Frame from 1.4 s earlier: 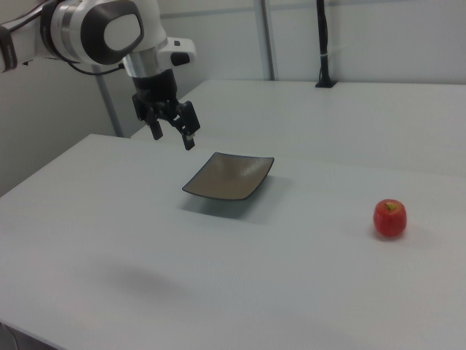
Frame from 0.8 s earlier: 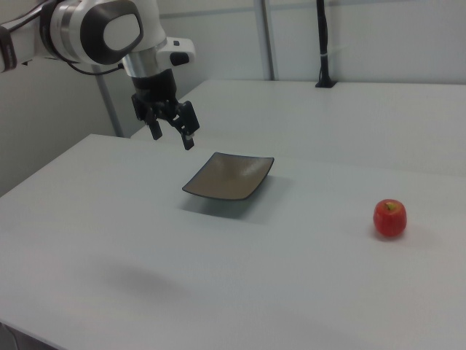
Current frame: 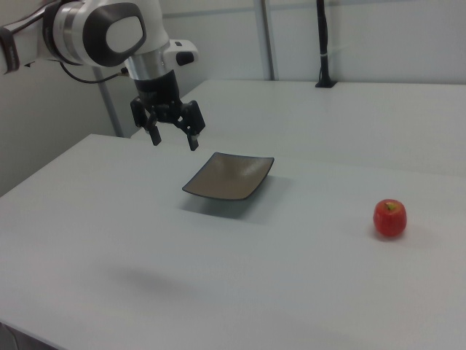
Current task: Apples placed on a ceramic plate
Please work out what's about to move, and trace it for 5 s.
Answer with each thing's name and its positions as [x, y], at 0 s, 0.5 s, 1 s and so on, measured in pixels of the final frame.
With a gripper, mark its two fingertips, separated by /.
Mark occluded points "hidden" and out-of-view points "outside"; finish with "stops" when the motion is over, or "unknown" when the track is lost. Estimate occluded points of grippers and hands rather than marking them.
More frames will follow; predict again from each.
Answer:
red apple: [390, 218] [390, 218] [390, 218] [390, 218] [390, 218] [390, 218] [390, 218] [390, 218] [390, 218] [388, 216] [360, 197]
gripper: [194, 148]/[160, 144] [194, 154]/[158, 150] [228, 148]/[190, 145] [303, 146]/[265, 145] [357, 158]/[319, 155] [391, 176]/[353, 173] [405, 199]/[369, 195] [404, 210]/[368, 204] [406, 215]/[371, 210] [402, 216]/[377, 212] [403, 208]/[378, 205]

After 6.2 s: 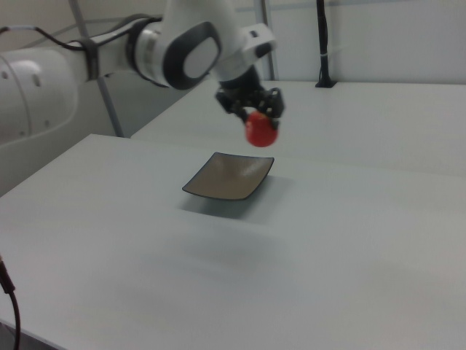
red apple: [261, 128] [248, 139] [235, 150] [223, 161] [230, 170] [232, 174] stops
gripper: [280, 126]/[254, 124] [229, 136]/[206, 133] [232, 147]/[211, 143] [233, 162]/[214, 158] [240, 174]/[223, 170] [245, 173]/[222, 169] [245, 158]/[220, 153] [226, 125]/[203, 119] [185, 121]/[164, 108] [166, 140]/[144, 126] [180, 142]/[148, 135]

